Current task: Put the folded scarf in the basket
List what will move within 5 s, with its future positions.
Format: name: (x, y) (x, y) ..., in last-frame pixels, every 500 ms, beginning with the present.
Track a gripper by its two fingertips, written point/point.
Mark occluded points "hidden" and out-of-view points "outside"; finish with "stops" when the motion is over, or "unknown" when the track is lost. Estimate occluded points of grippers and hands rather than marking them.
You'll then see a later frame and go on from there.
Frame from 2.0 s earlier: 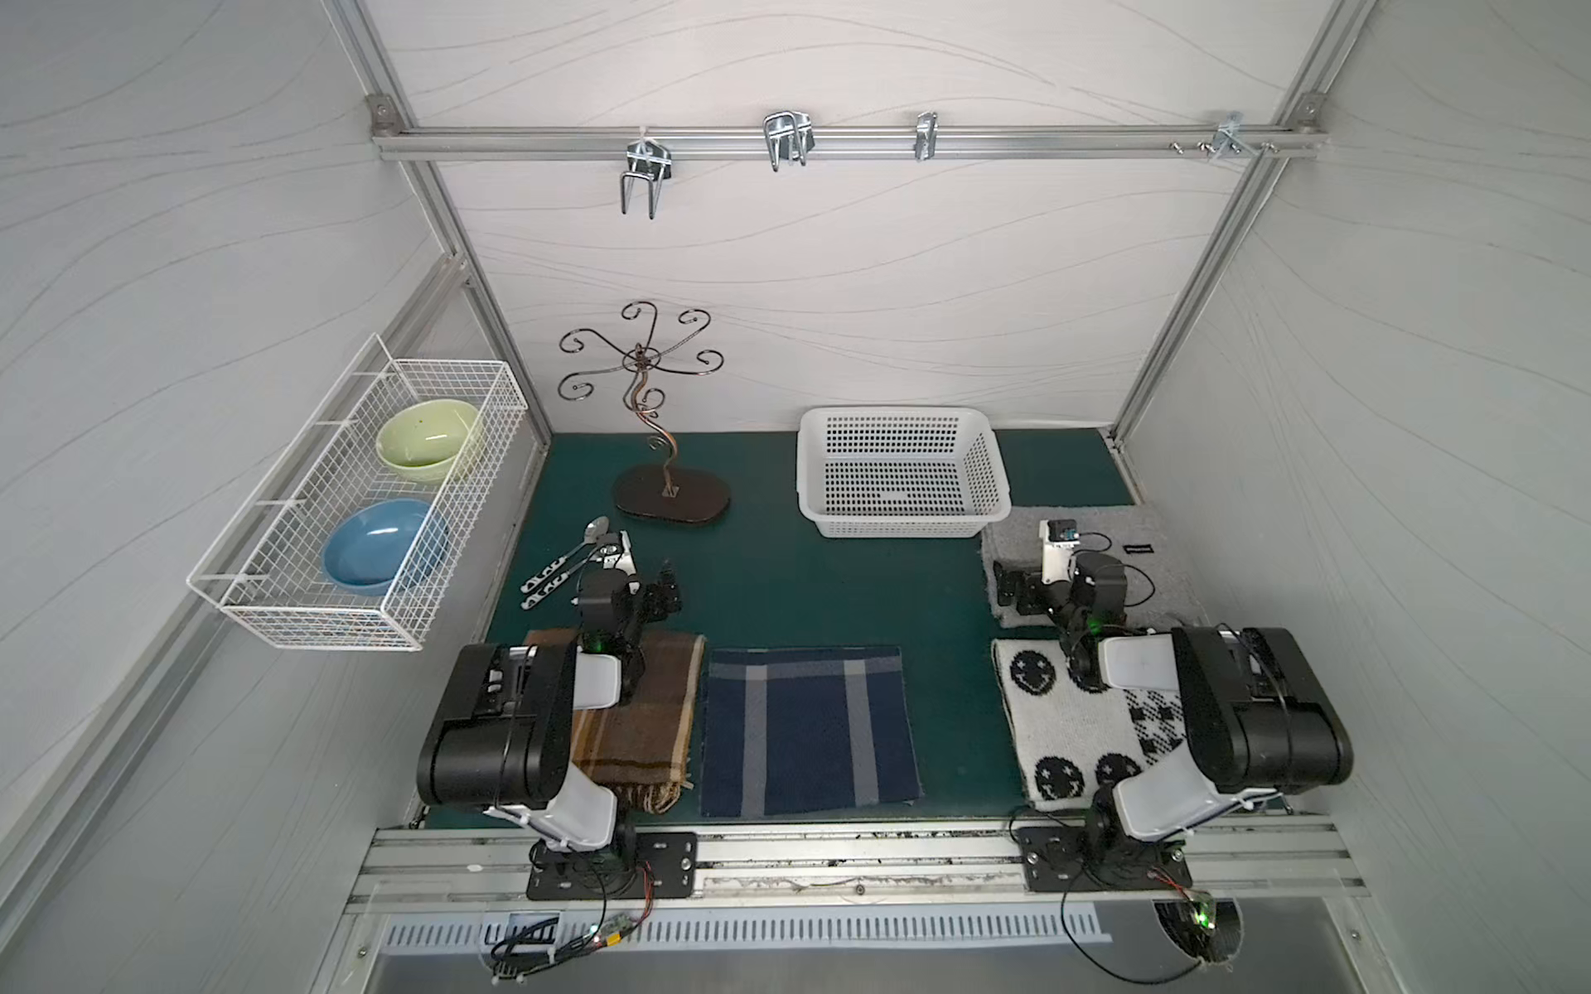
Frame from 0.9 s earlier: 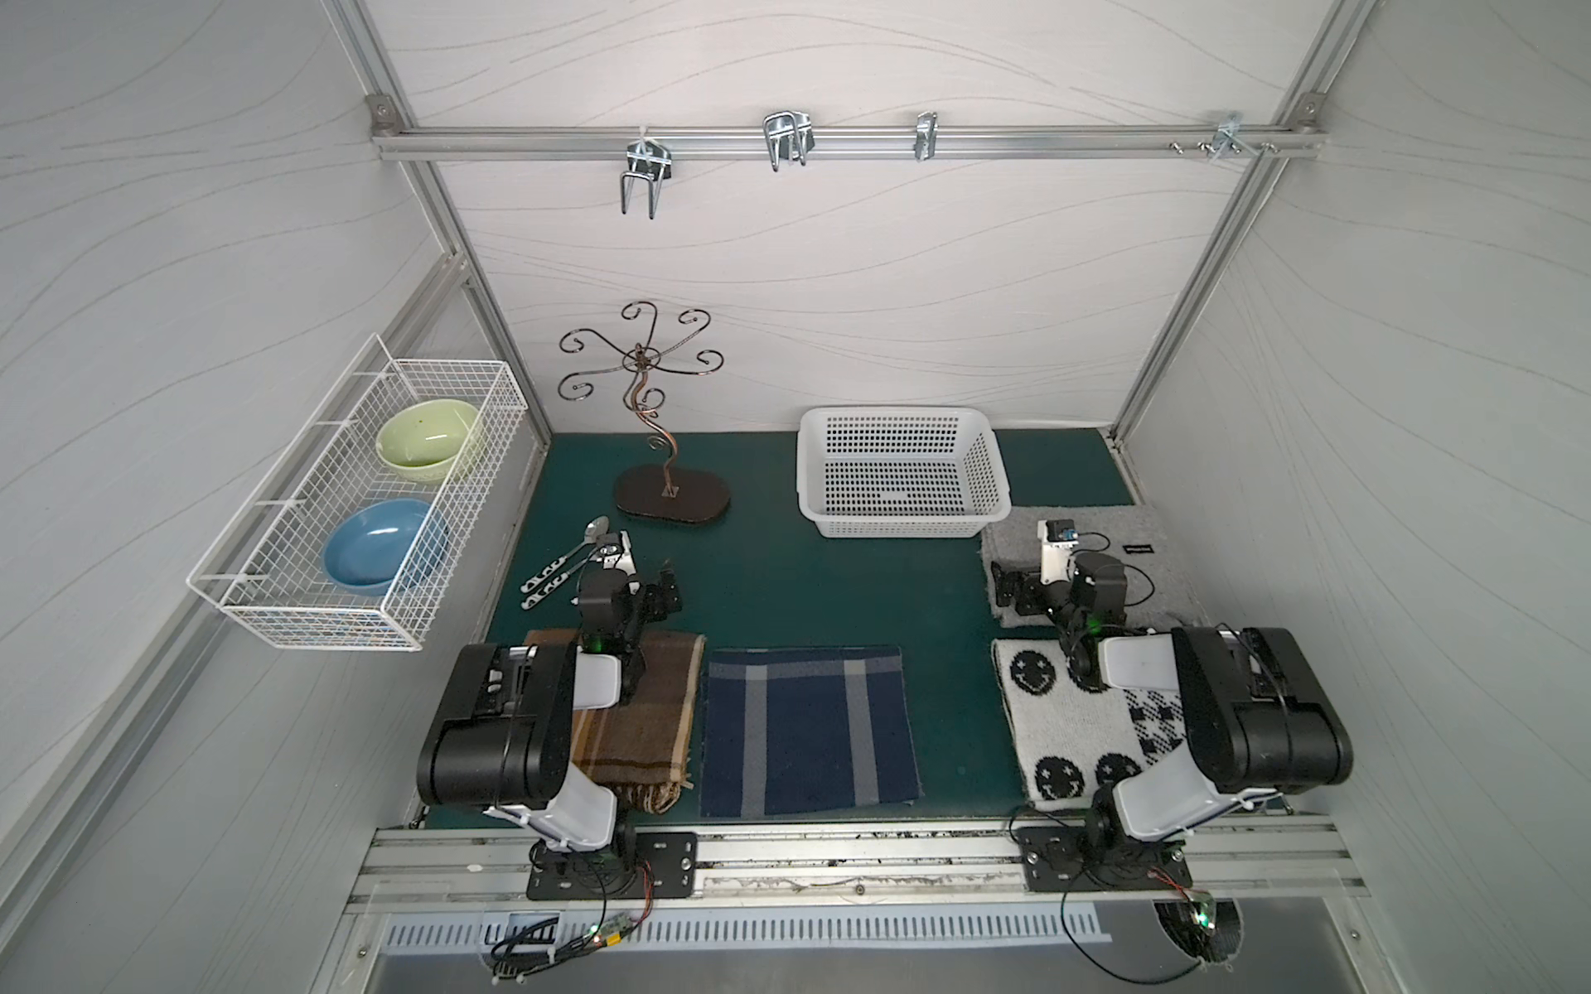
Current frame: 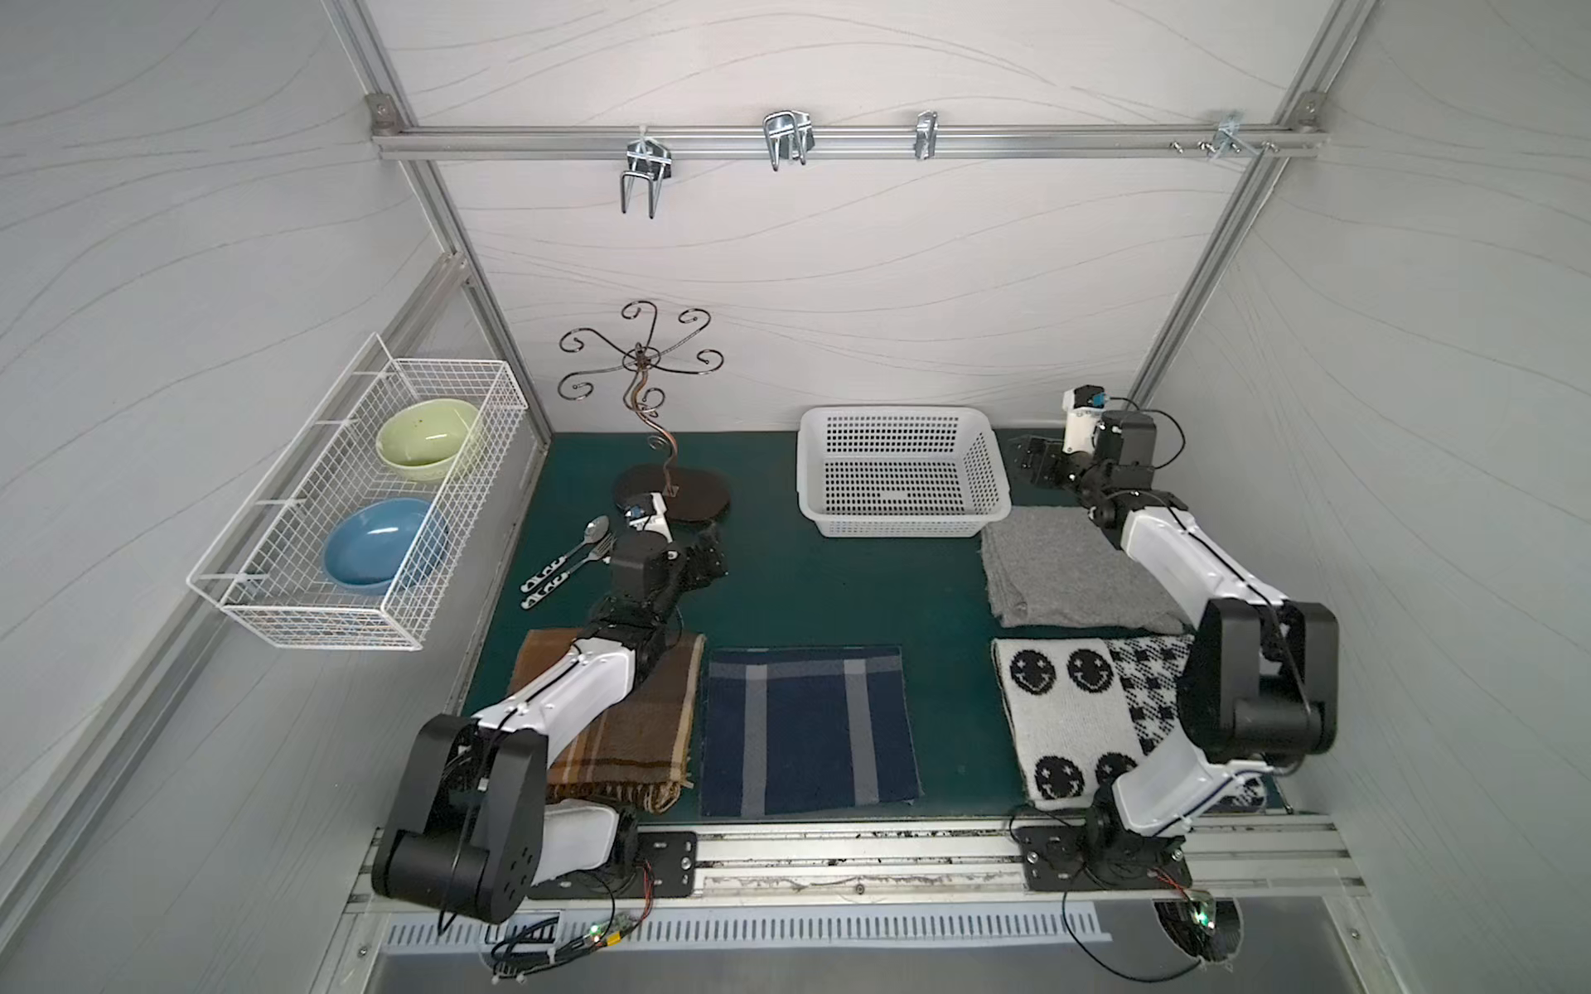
white plastic basket: (902, 470) (902, 470) (891, 470) (867, 499) (853, 521) stops
left gripper: (721, 552)/(721, 572) (763, 537)/(766, 562) (769, 543)/(770, 569) (761, 546)/(764, 572) (761, 542)/(763, 569) (756, 554)/(756, 584) (751, 564)/(753, 591) (753, 572)/(753, 599) (742, 604)/(739, 634) (731, 676)/(730, 702) (731, 698)/(730, 723)
right gripper: (1027, 450)/(1029, 475) (992, 470)/(999, 490) (980, 483)/(986, 497) (963, 503)/(968, 515) (946, 549)/(951, 561) (932, 567)/(937, 579) (935, 567)/(940, 584) (935, 564)/(942, 586) (942, 627)/(956, 652) (910, 712)/(925, 735) (887, 710)/(896, 730)

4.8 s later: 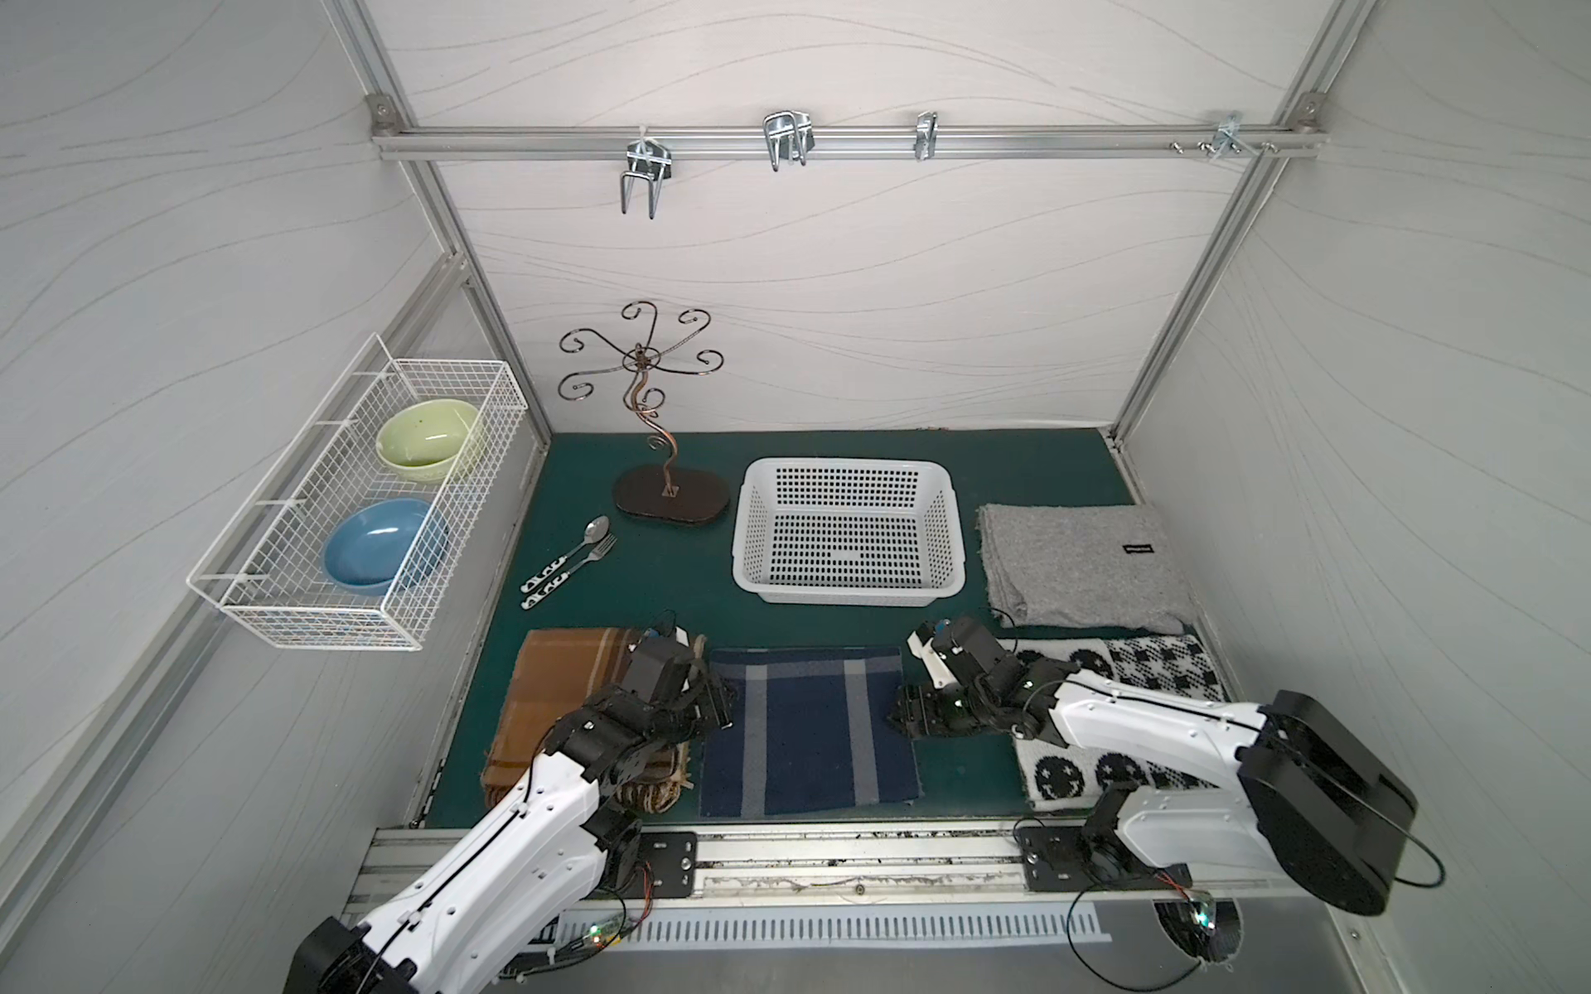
navy striped scarf: (808, 731) (808, 731) (840, 718) (840, 718) (840, 725) (842, 729) (854, 688) (866, 578) (854, 524) (850, 533) (848, 538)
left gripper: (728, 696)/(728, 721) (736, 703)/(733, 728) (753, 698)/(751, 723) (763, 693)/(761, 718) (773, 699)/(771, 720) (783, 698)/(780, 712) (800, 649)/(798, 661) (815, 540)/(813, 553) (805, 489)/(802, 501) (801, 506)/(798, 518) (802, 511)/(800, 523)
right gripper: (890, 711)/(900, 733) (880, 708)/(887, 723) (897, 698)/(905, 713) (895, 698)/(902, 721) (893, 705)/(901, 722) (897, 709)/(904, 721) (911, 664)/(916, 676) (918, 557)/(923, 568) (902, 497)/(907, 507) (900, 506)/(905, 518) (898, 516)/(903, 529)

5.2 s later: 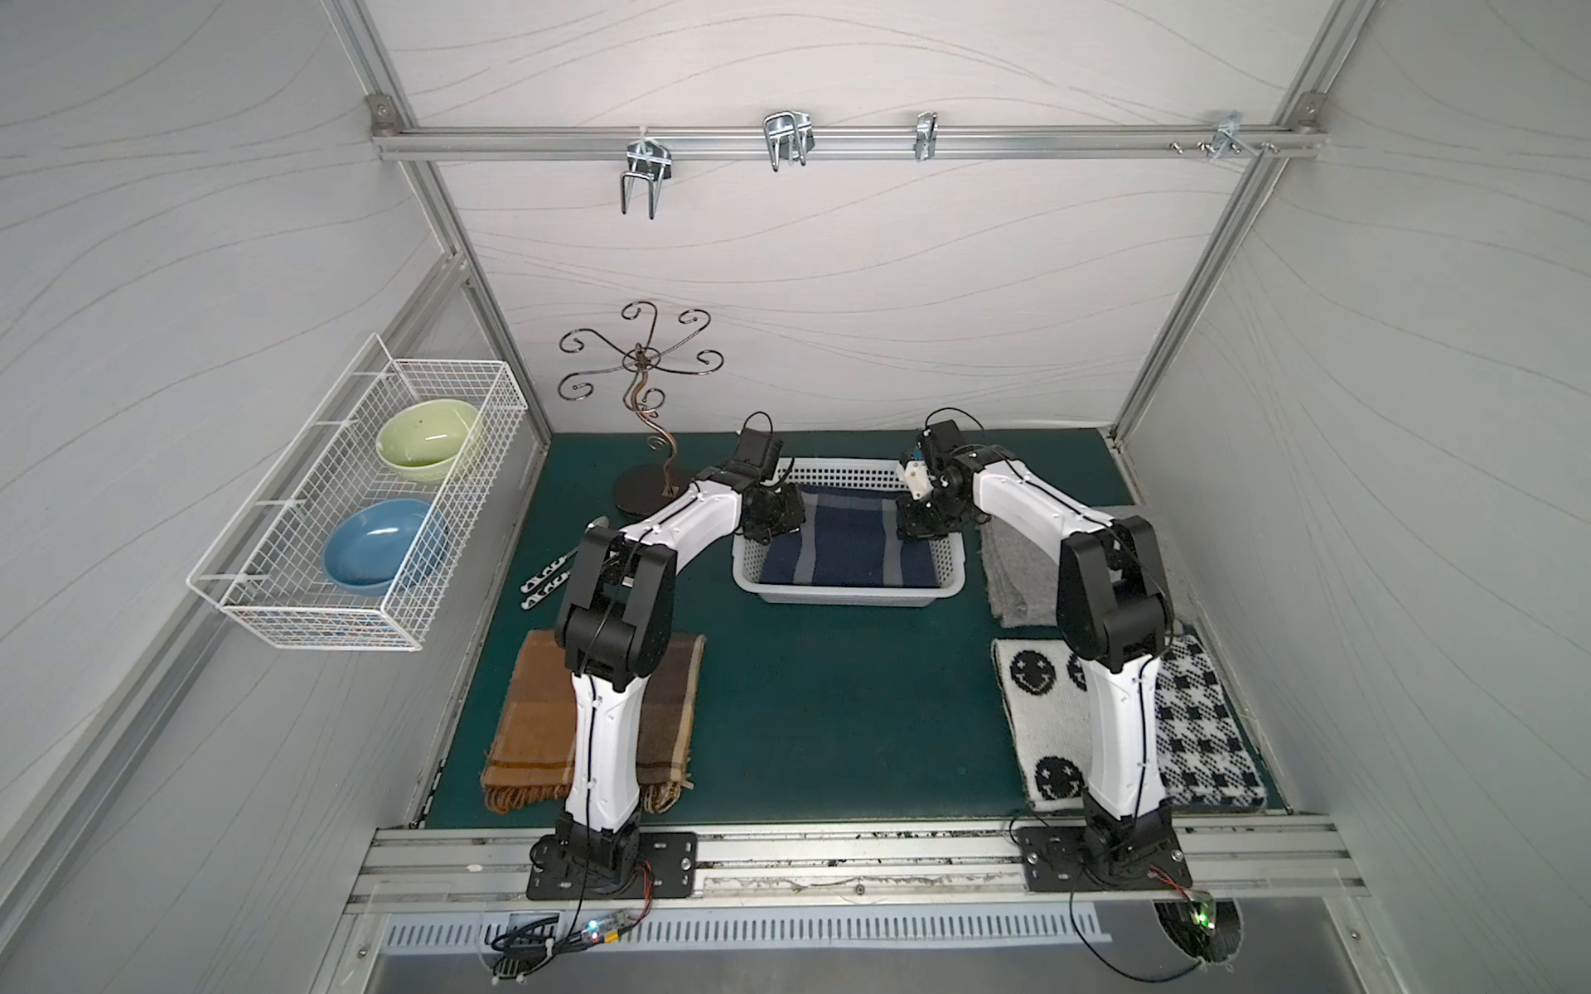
brown plaid scarf: (597, 718) (597, 718) (597, 718) (597, 718) (597, 718) (597, 718) (597, 718) (598, 718) (602, 716) (668, 711) (719, 710)
left gripper: (803, 512)/(800, 524) (801, 514)/(798, 527) (803, 511)/(799, 528) (797, 526)/(793, 547) (776, 566)/(773, 591) (773, 635)/(768, 664) (734, 679)/(725, 705) (720, 689)/(703, 712) (715, 701)/(702, 716) (768, 706)/(755, 717) (816, 689)/(805, 707)
right gripper: (897, 519)/(902, 532) (897, 517)/(902, 532) (894, 510)/(901, 527) (902, 523)/(910, 544) (927, 570)/(936, 595) (974, 671)/(982, 698) (898, 702)/(912, 730) (858, 714)/(876, 742) (879, 719)/(898, 746) stops

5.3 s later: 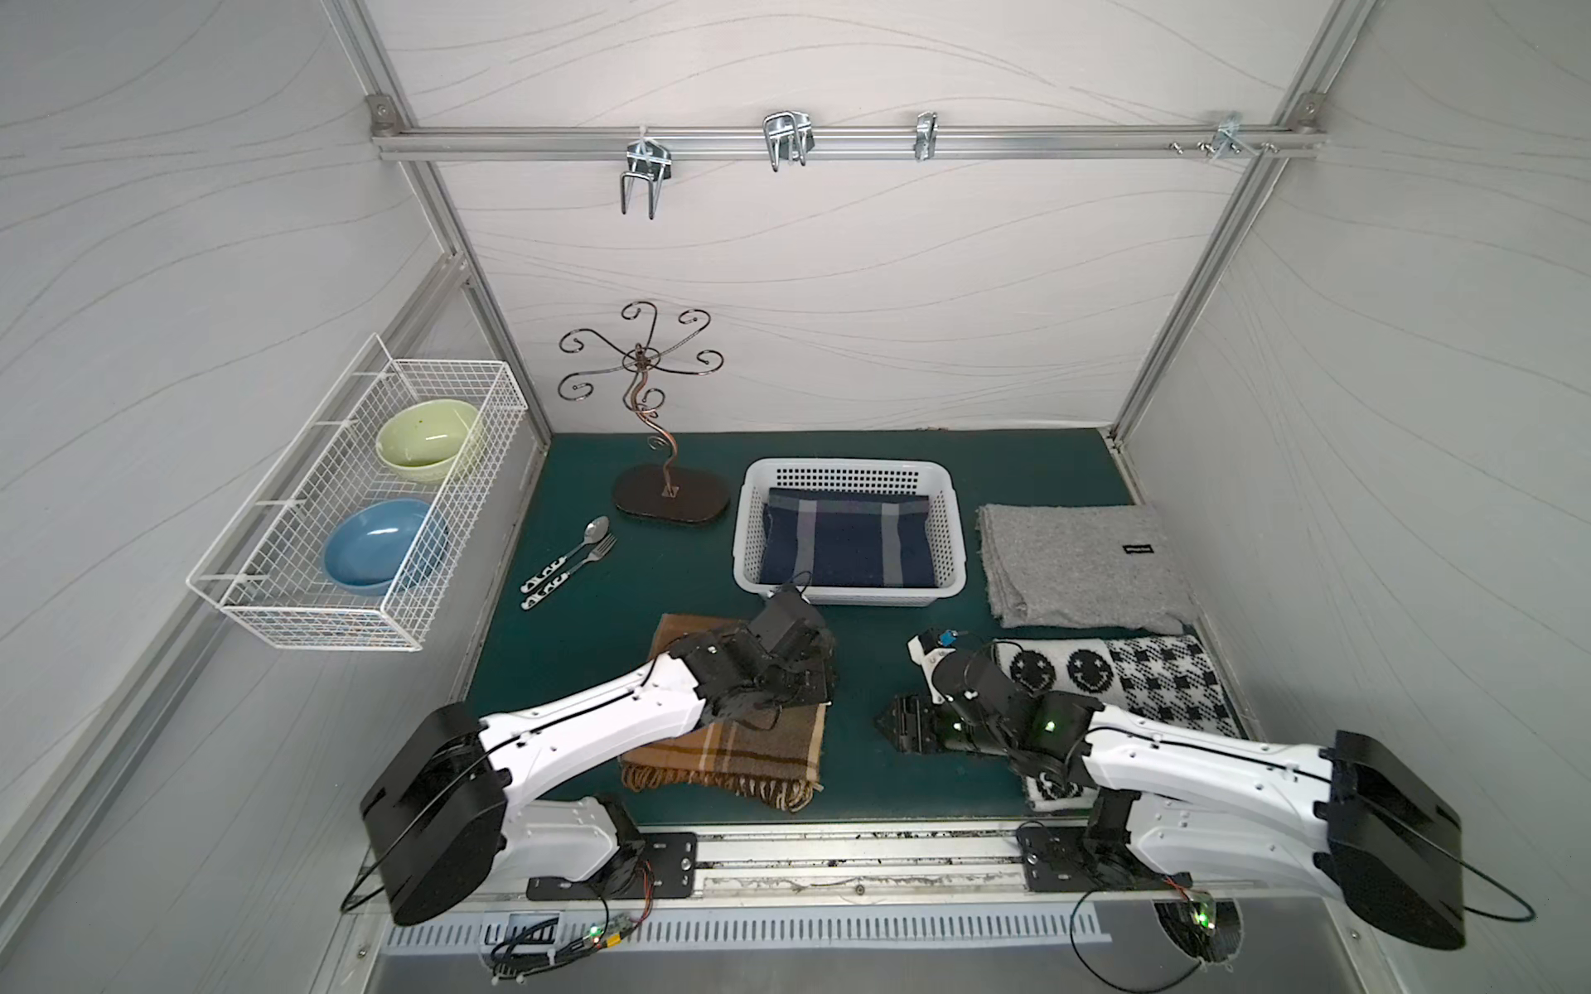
brown plaid scarf: (731, 711) (731, 711) (726, 713) (799, 713) (830, 713) (828, 710) (827, 714) (837, 689) (865, 575) (877, 462) (861, 462)
left gripper: (830, 676)/(820, 701) (752, 661)/(745, 687) (746, 673)/(739, 698) (746, 682)/(738, 707) (761, 672)/(754, 699) (776, 669)/(770, 688) (780, 677)/(775, 689) (786, 646)/(781, 658) (809, 533)/(804, 546) (824, 420)/(819, 432) (809, 431)/(806, 444)
right gripper: (878, 718)/(895, 748) (819, 704)/(834, 730) (791, 705)/(799, 719) (862, 702)/(869, 715) (899, 704)/(910, 722) (880, 703)/(890, 719) (870, 704)/(877, 716) (885, 673)/(891, 686) (912, 557)/(917, 568) (922, 445)/(927, 455) (901, 447)/(906, 457)

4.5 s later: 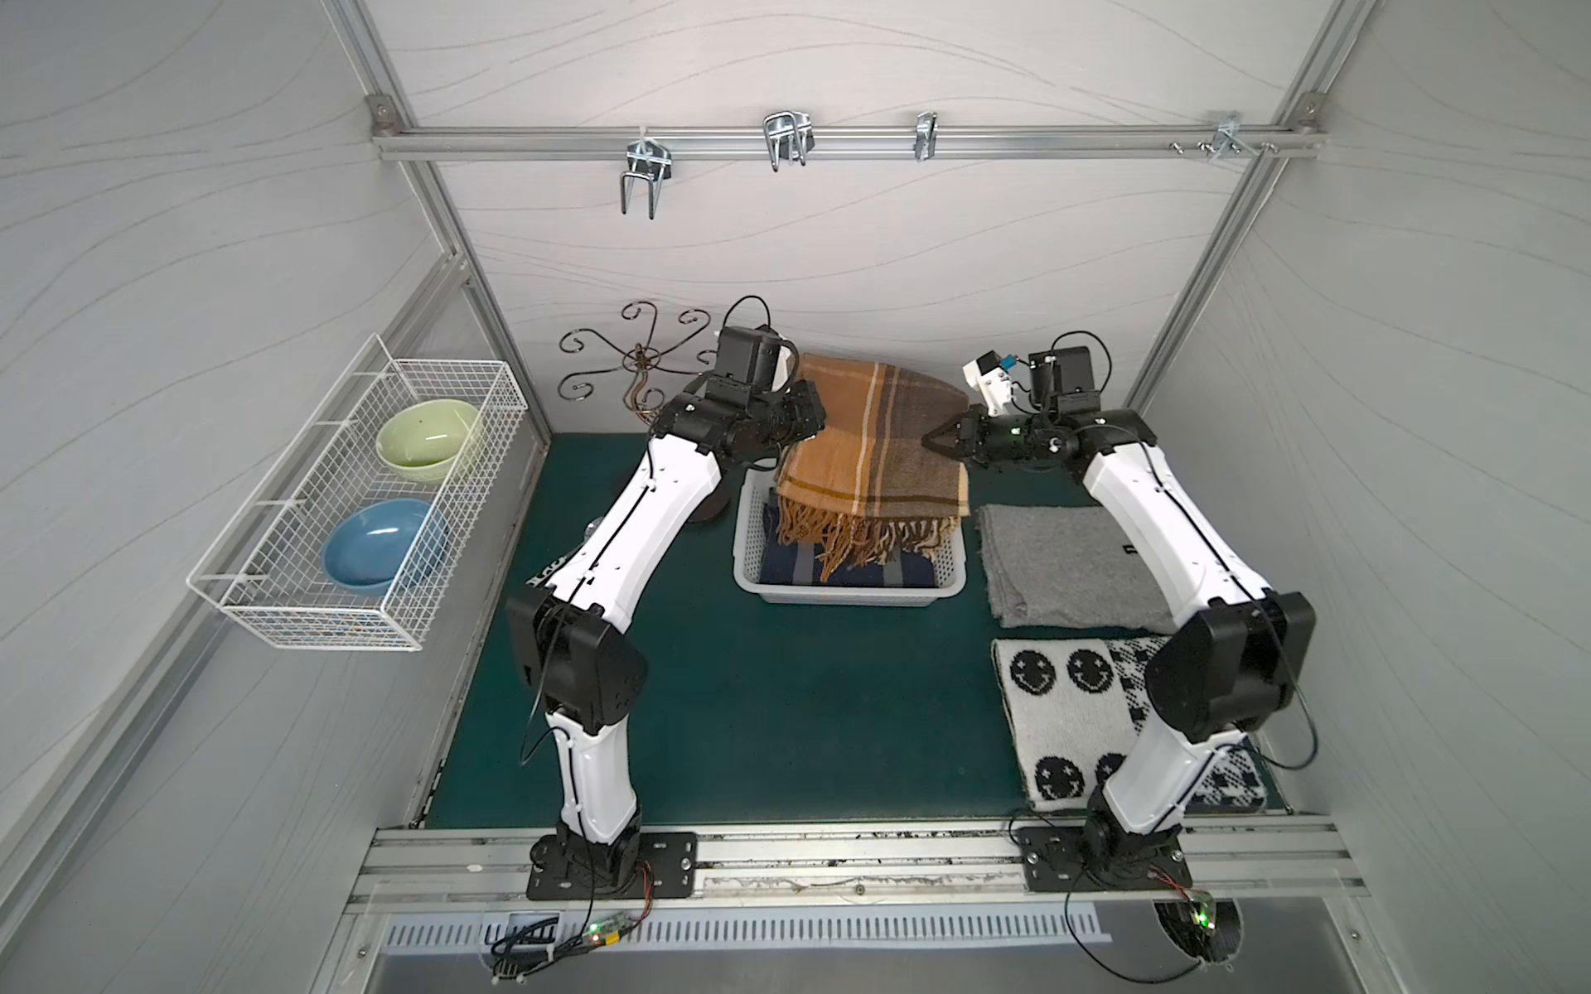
brown plaid scarf: (878, 455) (860, 462) (856, 514) (855, 533) stops
left gripper: (825, 413)/(820, 425) (808, 432)/(805, 445) (806, 494)/(802, 506) (805, 516)/(800, 528) (801, 514)/(796, 529) (810, 508)/(805, 526) (822, 509)/(816, 529) (812, 528)/(806, 551) (797, 607)/(790, 634) (785, 669)/(778, 699) (780, 684)/(771, 715)
right gripper: (922, 437)/(927, 447) (900, 447)/(905, 457) (896, 503)/(901, 513) (895, 523)/(901, 535) (904, 512)/(913, 527) (906, 503)/(916, 520) (902, 509)/(912, 525) (950, 541)/(960, 562) (992, 619)/(1001, 646) (1001, 673)/(1009, 699) (998, 688)/(1007, 707)

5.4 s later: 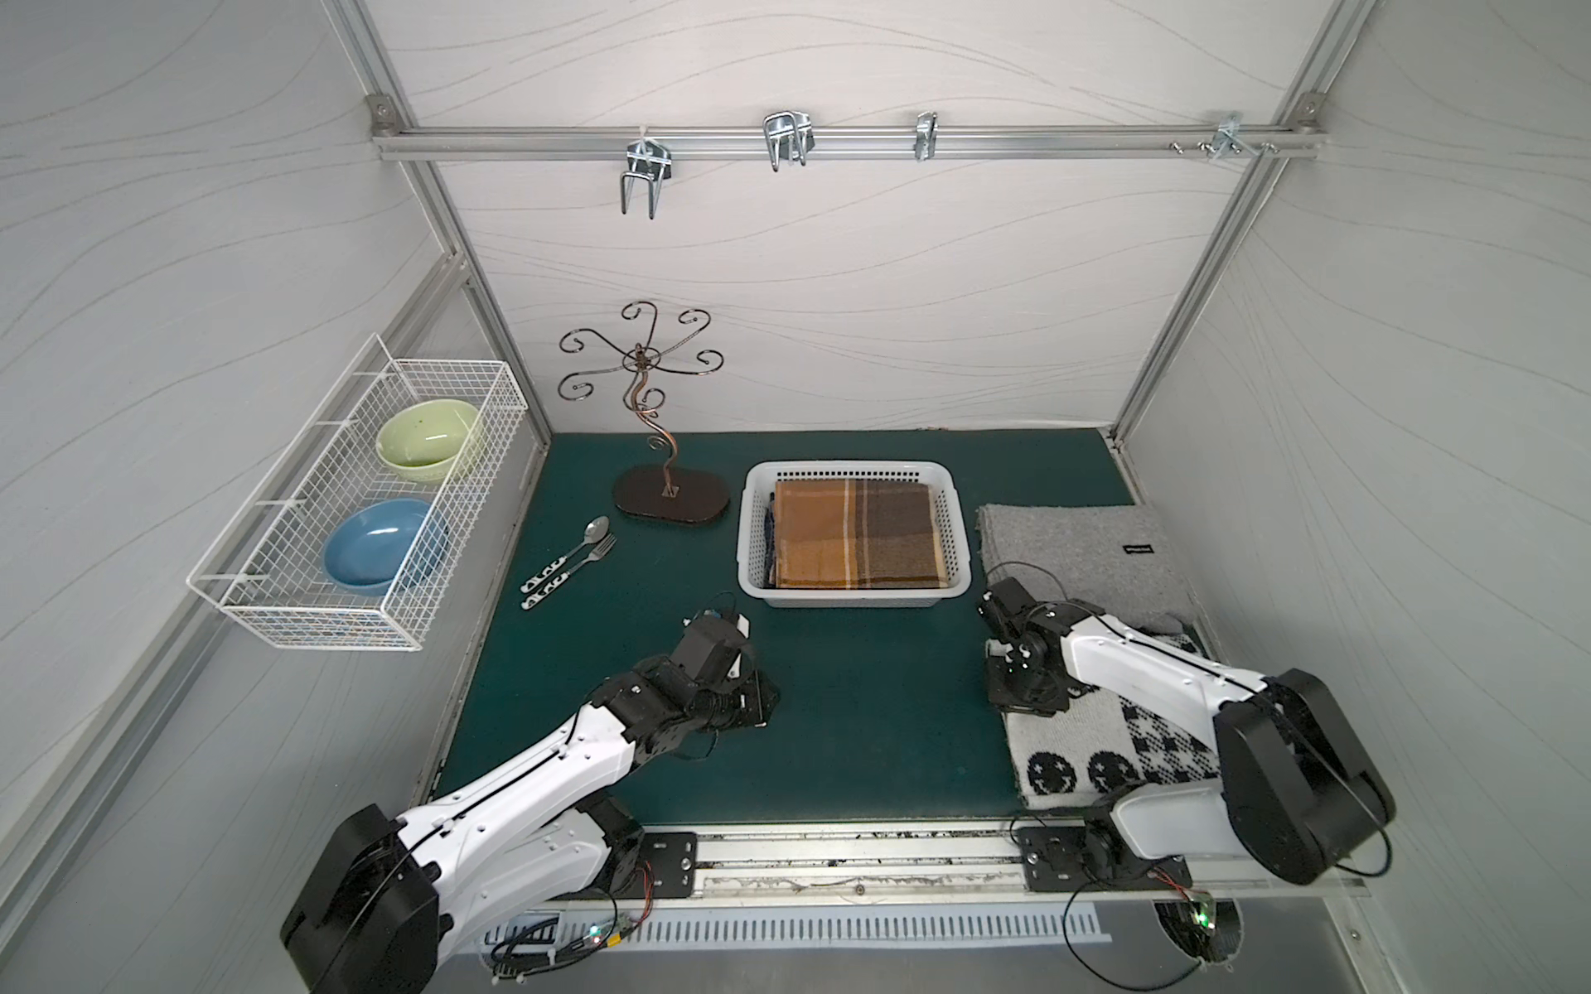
black and white smiley scarf: (1116, 721) (1024, 711) (975, 711) (947, 711) (947, 711) (947, 711) (936, 714) (902, 719) (860, 713) stops
left gripper: (776, 691)/(766, 723) (773, 698)/(763, 728) (796, 699)/(787, 729) (829, 701)/(821, 731) (868, 707)/(858, 737) (874, 711)/(864, 739) (870, 716)/(861, 735) (831, 724)/(823, 738) (795, 716)/(788, 735) (805, 704)/(797, 727) (813, 693)/(805, 711)
right gripper: (997, 696)/(1007, 708) (915, 701)/(925, 711) (896, 682)/(907, 700) (907, 667)/(920, 694) (938, 686)/(953, 714) (942, 686)/(955, 716) (945, 688)/(960, 718) (951, 688)/(963, 717) (940, 688)/(955, 712) (920, 689)/(936, 706) (920, 693)/(930, 708)

